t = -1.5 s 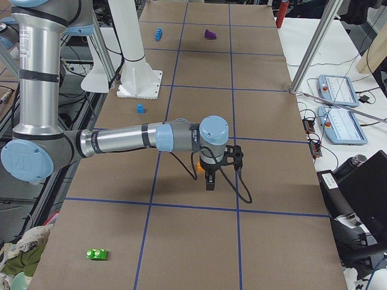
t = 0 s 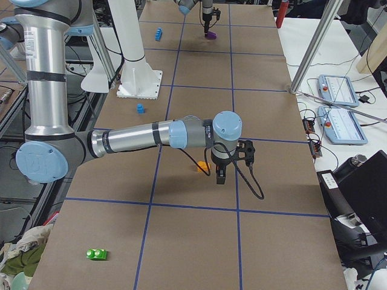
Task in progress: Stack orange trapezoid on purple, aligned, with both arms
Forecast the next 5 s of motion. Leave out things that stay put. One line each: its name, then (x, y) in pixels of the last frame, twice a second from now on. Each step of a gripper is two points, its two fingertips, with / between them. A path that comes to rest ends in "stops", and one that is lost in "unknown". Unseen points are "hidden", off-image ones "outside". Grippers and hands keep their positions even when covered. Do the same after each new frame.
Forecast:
purple trapezoid block: (210, 35) (211, 34) (212, 33) (216, 47) (220, 64) (224, 80) (224, 84) stops
robot's left gripper: (206, 32)/(205, 39) (206, 36)/(205, 39) (207, 35)/(206, 37) (211, 45)/(210, 47) (214, 64)/(212, 66) (221, 80)/(218, 82) (220, 83)/(217, 85) (220, 83)/(217, 86) (225, 76)/(219, 83) (233, 59)/(226, 64) (229, 44)/(223, 50)
robot's right gripper: (219, 160)/(219, 180) (219, 159)/(220, 180) (219, 159)/(220, 180) (219, 160)/(219, 181) (221, 160)/(221, 180) (221, 160)/(221, 180) (221, 159)/(221, 179) (221, 159)/(221, 179) (223, 158)/(223, 179) (221, 152)/(222, 172) (211, 144)/(212, 161)

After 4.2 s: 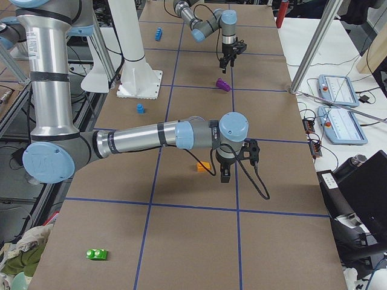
orange trapezoid block: (203, 167) (203, 167) (203, 167) (203, 167) (203, 167) (203, 167) (203, 167) (208, 159) (214, 151) (224, 128) (231, 101)
robot's left gripper: (231, 68)/(223, 74) (231, 50)/(225, 56) (228, 42)/(222, 48) (228, 42)/(222, 48) (227, 42)/(221, 48) (228, 42)/(221, 48) (227, 43)/(221, 49) (227, 43)/(221, 48) (227, 41)/(221, 47) (228, 36)/(222, 42) (229, 30)/(224, 36)
robot's right gripper: (223, 157)/(223, 178) (216, 143)/(217, 162) (206, 148)/(207, 165) (201, 152)/(202, 168) (200, 155)/(203, 170) (202, 156)/(205, 171) (200, 159)/(203, 172) (201, 162)/(202, 168) (206, 154)/(208, 160) (224, 126)/(225, 132) (229, 91)/(228, 96)

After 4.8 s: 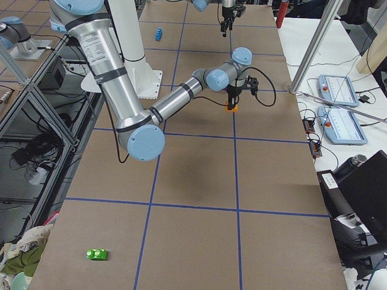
orange trapezoid block: (232, 107) (229, 93) (227, 78) (225, 73) (224, 75) (222, 76) (222, 78) stops
robot's left gripper: (229, 33)/(223, 39) (231, 24)/(226, 31) (229, 18)/(224, 24) stops
robot's right gripper: (229, 104)/(229, 109) (229, 78)/(228, 82) (226, 70)/(223, 73) (223, 73)/(219, 75) (221, 75)/(218, 77) (221, 75)/(218, 77) (221, 77)/(218, 79) (221, 76)/(218, 78) (220, 76)/(217, 78) stops

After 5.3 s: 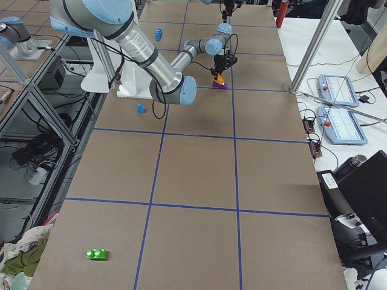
robot's left gripper: (228, 19)/(223, 25) (228, 19)/(223, 25) (228, 19)/(223, 26) (228, 19)/(223, 26) (228, 19)/(223, 26) (228, 19)/(223, 26) (231, 14)/(226, 21) (227, 2)/(223, 8) outside/(217, 2) outside/(215, 2) outside/(213, 3)
robot's right gripper: (218, 78)/(215, 80) (218, 79)/(215, 81) (218, 79)/(215, 81) (218, 79)/(216, 81) (219, 75)/(215, 79) (224, 69)/(217, 76) (236, 76)/(232, 86) (239, 120)/(239, 135) (229, 162)/(229, 181) (223, 176)/(222, 196) (217, 178)/(215, 199)

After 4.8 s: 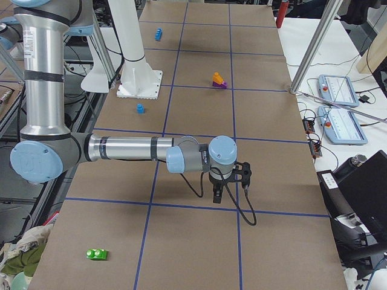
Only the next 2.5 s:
robot's right gripper: (219, 178)/(217, 198) (216, 178)/(215, 199) (214, 179)/(212, 200) (211, 182)/(209, 203) (207, 185)/(205, 207) (207, 185)/(205, 207)

